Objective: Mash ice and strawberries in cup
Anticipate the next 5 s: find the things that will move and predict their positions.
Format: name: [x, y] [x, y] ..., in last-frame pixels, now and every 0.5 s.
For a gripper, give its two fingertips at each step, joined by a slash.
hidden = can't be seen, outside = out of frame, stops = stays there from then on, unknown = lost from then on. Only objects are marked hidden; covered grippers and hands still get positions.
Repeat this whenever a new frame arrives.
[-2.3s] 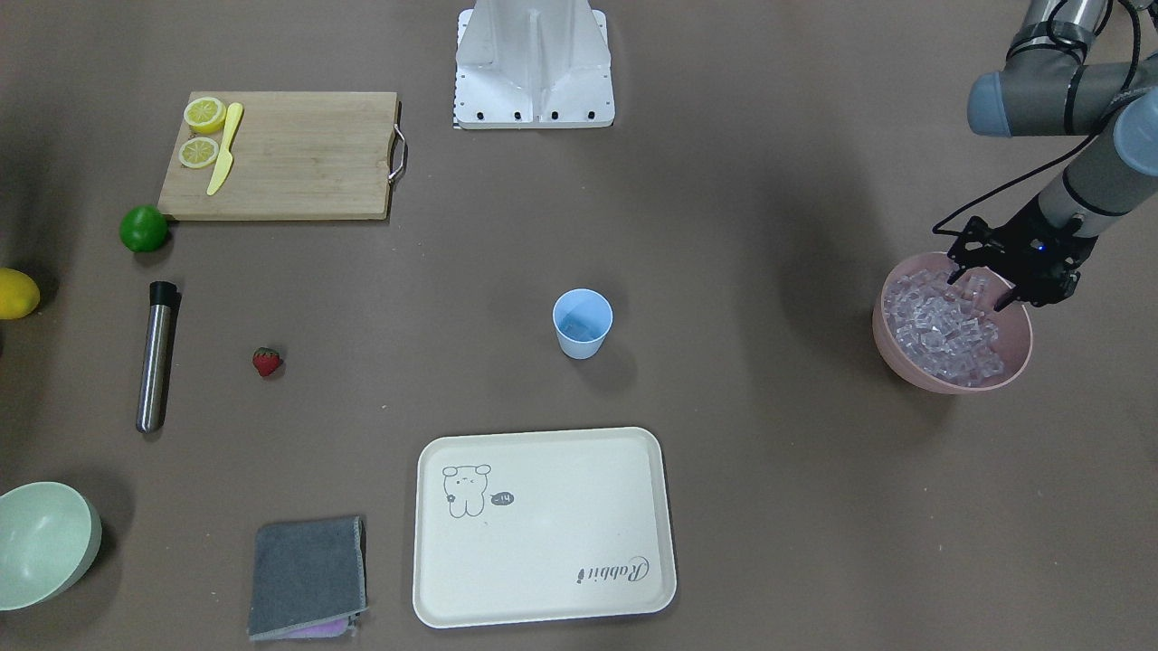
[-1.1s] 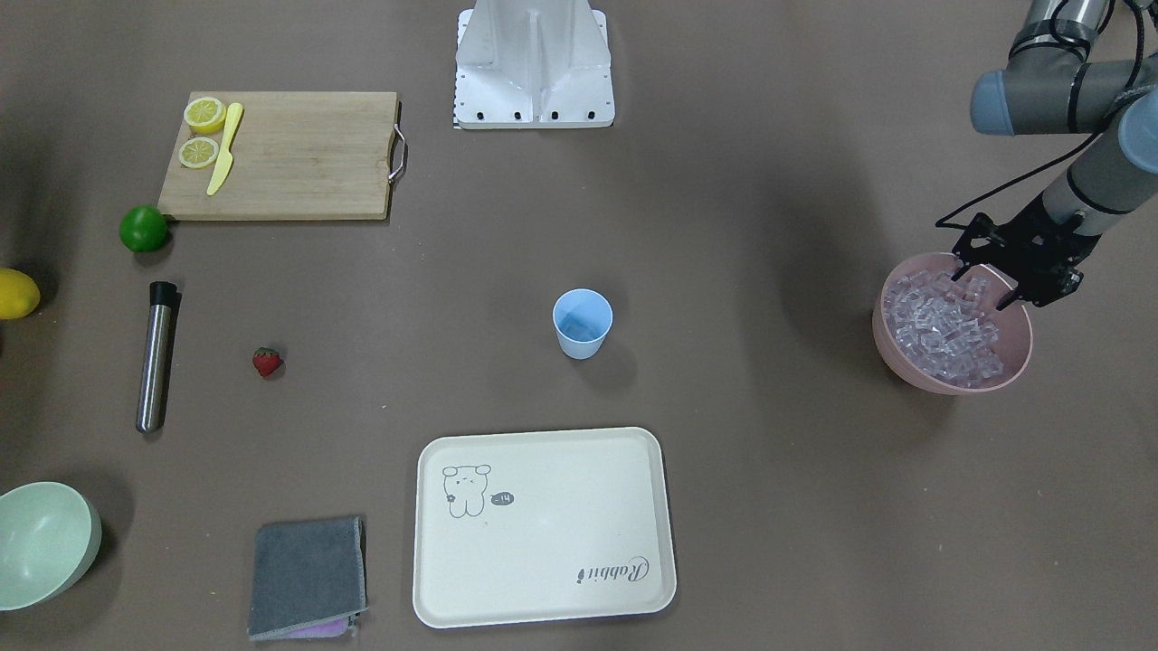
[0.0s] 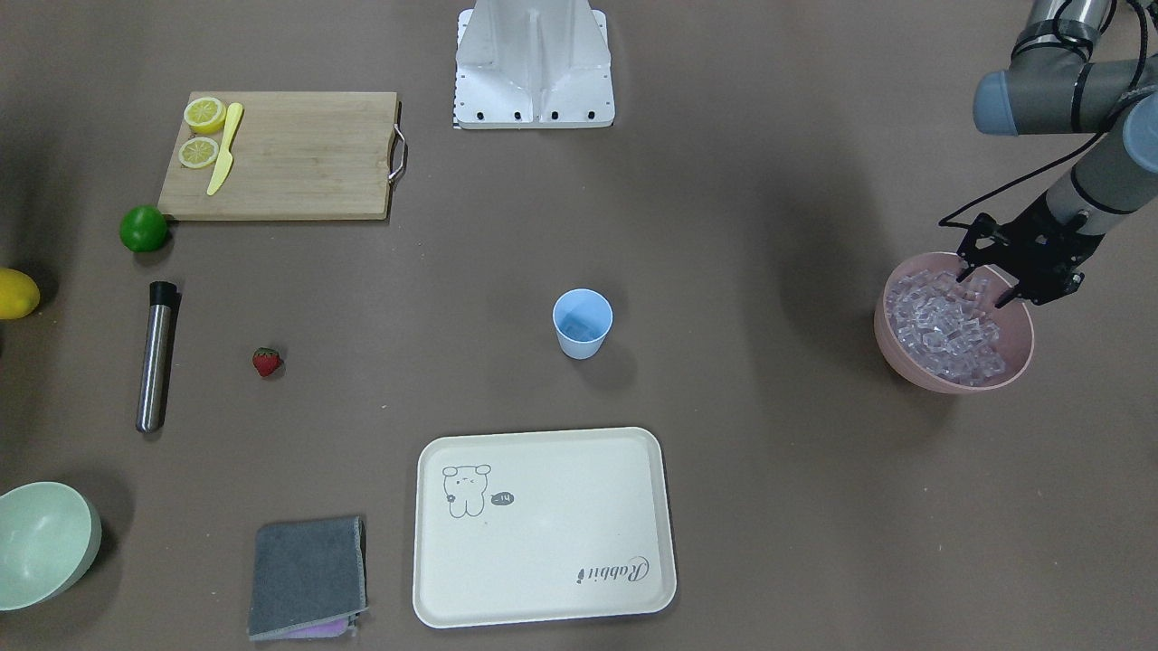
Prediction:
clear ice cube: [977, 289] [989, 293] [1001, 296] [974, 296] [838, 285] [702, 275] [649, 285] [618, 299] [586, 313] [583, 322] [588, 327]
robot's left gripper: [998, 303]/[961, 278] [987, 298]/[969, 286] [990, 298]/[971, 287] [1014, 314]/[992, 302] [904, 314]/[880, 303] [720, 289]/[698, 279] [603, 285]/[582, 277] [593, 323]/[572, 316] [586, 324]/[567, 316] [593, 323]/[570, 314] [629, 311]/[565, 286]

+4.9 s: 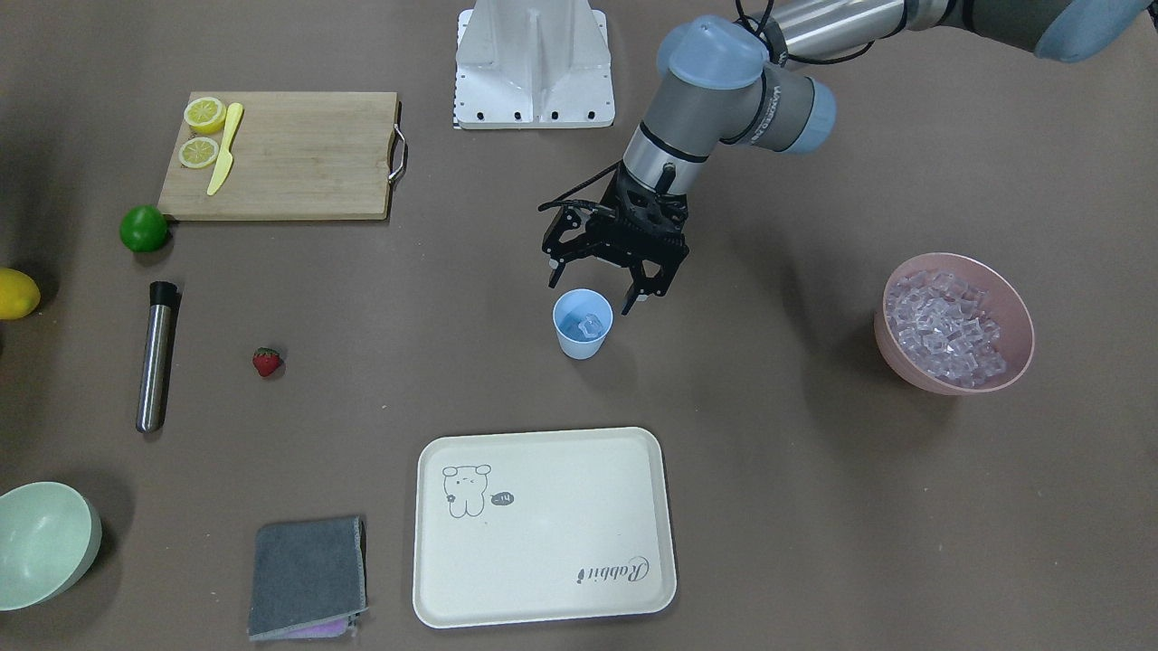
red strawberry: [266, 362] [266, 362] [266, 362] [266, 362] [266, 362] [266, 362] [266, 362] [266, 362] [266, 362] [278, 365] [322, 374]
robot's left gripper: [621, 311]/[558, 286] [732, 327]/[662, 303] [902, 334]/[828, 307] [1000, 328]/[922, 299] [1013, 327]/[934, 299] [1015, 327]/[936, 299] [1015, 327]/[936, 299] [1014, 328]/[935, 300] [1014, 328]/[936, 300] [1014, 328]/[936, 300] [1040, 327]/[959, 301]
robot's right gripper: outside outside [36, 357]/outside [205, 370]/[129, 385] [273, 351]/[204, 366] [289, 351]/[223, 366] [293, 350]/[230, 364] [289, 353]/[241, 364] [288, 355]/[247, 365] [284, 364]/[260, 370] [304, 381]/[278, 389]

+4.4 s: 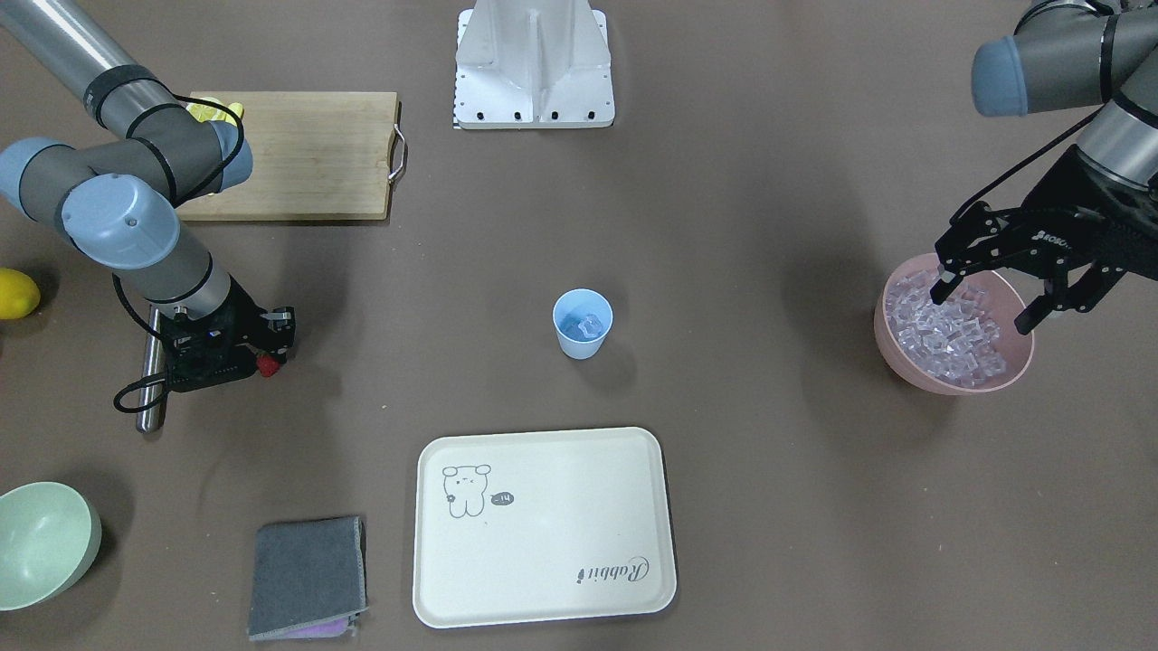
red strawberry: [268, 363] [311, 372] [359, 376] [454, 332] [549, 289] [572, 292] [586, 301] [591, 309] [585, 318] [579, 327] [575, 333]
robot's left gripper: [1014, 328]/[936, 300] [1024, 328]/[944, 301] [1122, 316]/[1040, 298] outside/[1123, 281] outside/[1139, 278] outside/[1141, 274] outside/[1143, 271] outside/[1143, 267] stops
robot's right gripper: [284, 361]/[261, 367] [292, 379]/[267, 386] [385, 368]/[359, 379] [519, 310]/[496, 323] [573, 279]/[552, 291] [602, 286]/[581, 298] [606, 302]/[585, 314] [606, 302]/[585, 314] [612, 298]/[574, 319] [602, 296]/[537, 327] [446, 347]/[368, 361]

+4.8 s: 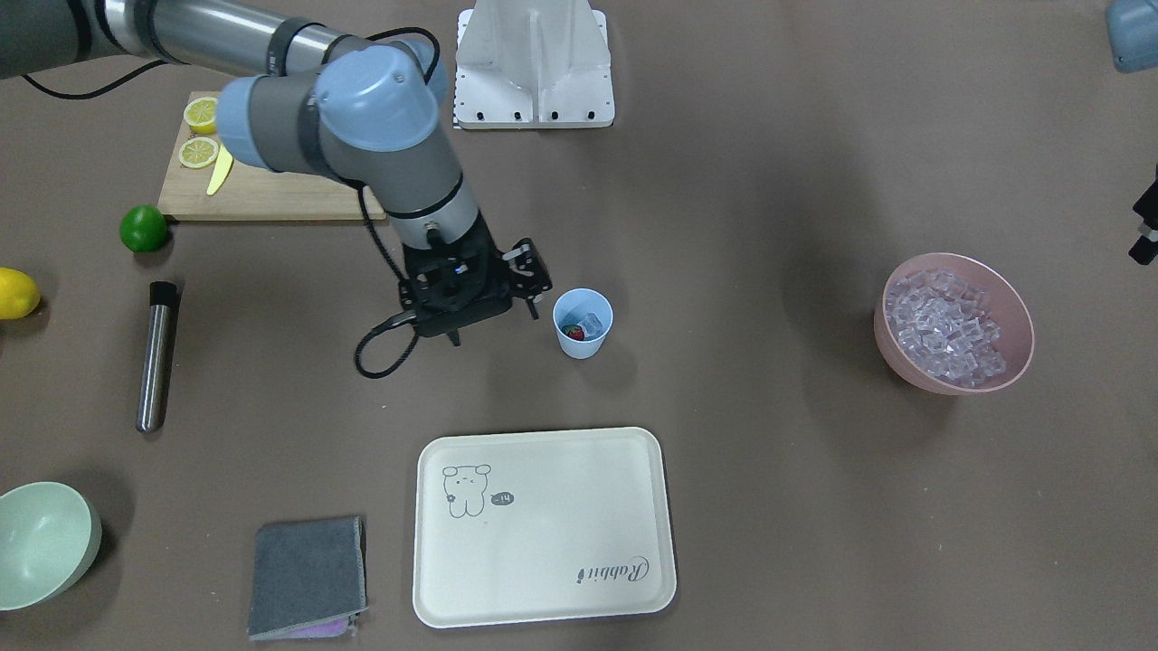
steel muddler with black tip: [157, 356] [157, 356] [157, 356] [157, 356] [157, 356] [157, 356] [158, 357] [159, 358] [160, 359] [170, 339] [180, 319]
robot's left gripper: outside/[1140, 261] outside/[1134, 262] outside/[1126, 264] outside/[1118, 266] outside/[1117, 268] outside/[1117, 270] outside/[1117, 270] outside/[1116, 270] outside/[1116, 270] outside/[1116, 269] outside/[1134, 262]
robot's right gripper: [526, 320]/[454, 344] [309, 379]/[225, 387] [143, 397]/[59, 399] [141, 424]/[64, 428] [171, 409]/[98, 414] [179, 401]/[108, 407] [184, 399]/[113, 405] [178, 400]/[125, 404] [169, 408]/[148, 410] [147, 428]/[125, 431] [179, 396]/[155, 404]

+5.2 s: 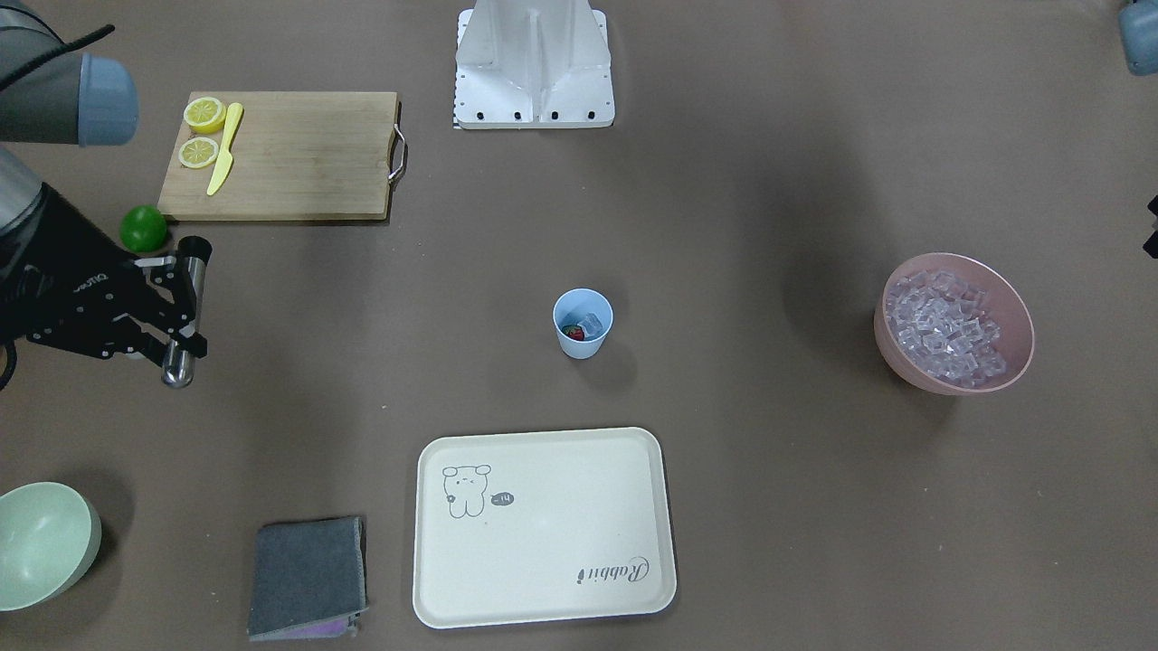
steel muddler with black tip: [185, 311] [283, 275] [381, 239] [477, 202] [569, 163] [579, 198] [579, 241] [592, 255] [604, 268] stops
robot's left gripper: outside/[1152, 255] outside outside outside outside outside outside outside outside outside outside
robot's right gripper: [200, 359]/[175, 370] [250, 282]/[227, 301] [364, 246]/[343, 270] [552, 180]/[533, 204] [598, 135]/[580, 159] [583, 175]/[562, 196] [603, 219]/[581, 237] [624, 245]/[604, 261] [638, 252]/[619, 268] stops

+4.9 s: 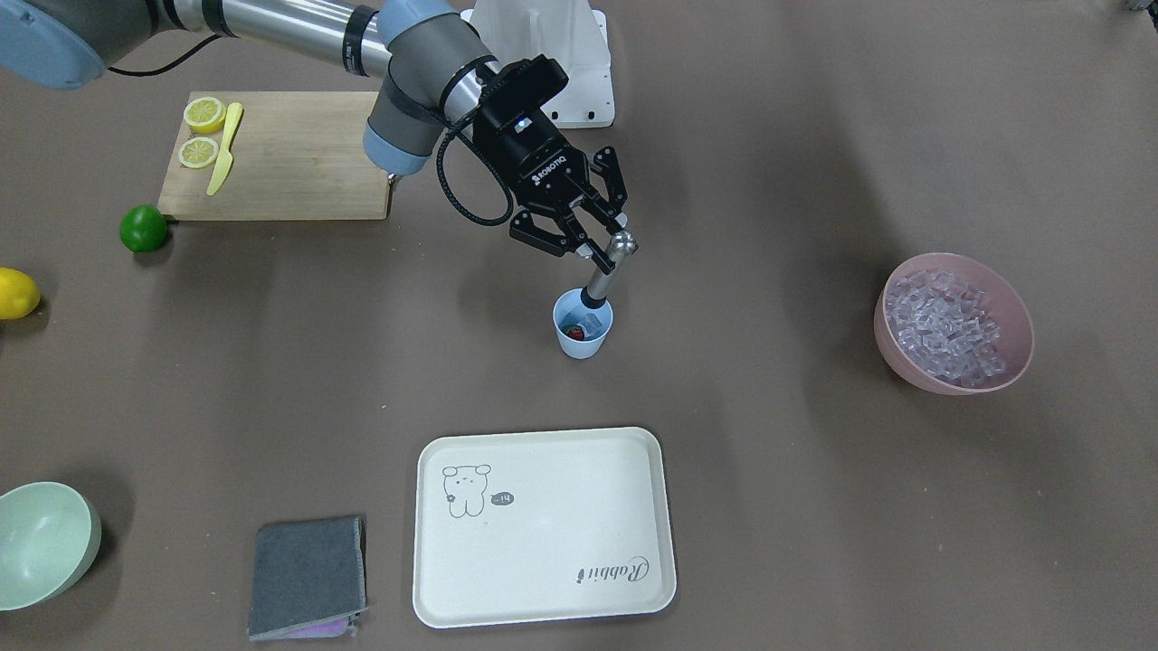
steel muddler with black tip: [606, 271] [600, 280] [594, 288] [588, 296] stops
robot's right gripper: [636, 259]/[616, 275] [629, 274]/[609, 289] [618, 288]/[600, 303] [615, 296]/[596, 310] [624, 291]/[605, 306] [625, 287]/[604, 303] [618, 293]/[597, 309] [615, 299]/[595, 314] [619, 301]/[599, 315] stops

